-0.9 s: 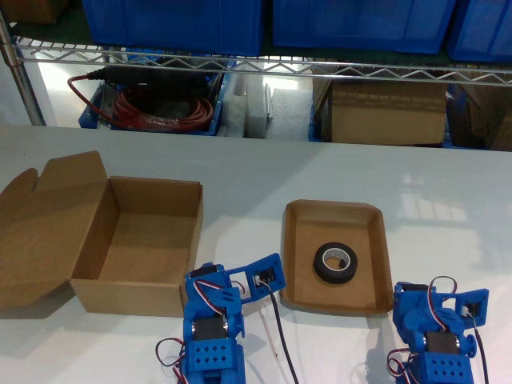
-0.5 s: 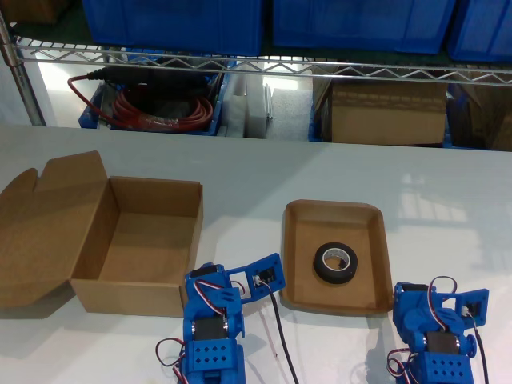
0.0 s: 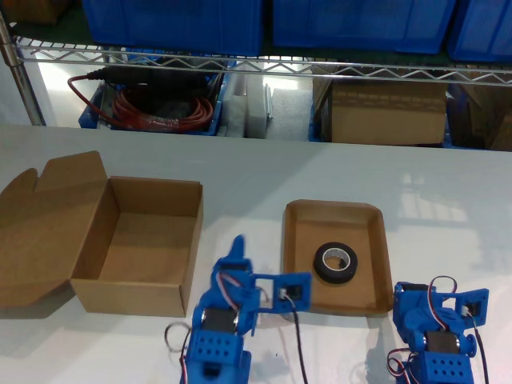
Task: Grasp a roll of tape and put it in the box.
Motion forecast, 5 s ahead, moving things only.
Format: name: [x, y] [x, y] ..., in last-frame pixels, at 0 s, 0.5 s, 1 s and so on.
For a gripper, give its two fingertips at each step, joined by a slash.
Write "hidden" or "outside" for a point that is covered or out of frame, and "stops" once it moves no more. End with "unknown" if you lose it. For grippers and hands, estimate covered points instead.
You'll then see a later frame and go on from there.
black tape roll: [335, 262] [335, 262] [335, 262] [335, 262] [337, 266] [291, 174] hidden [128, 230] [138, 261] stops
left gripper: [238, 240]/[241, 236] [311, 249]/[319, 233] [327, 263]/[347, 232] [331, 265]/[347, 238] [336, 261]/[342, 250] [287, 179]/[290, 168] [160, 197]/[160, 176] [136, 217]/[149, 155] [142, 220]/[155, 155] [216, 233]/[214, 225] [211, 287]/[210, 282]

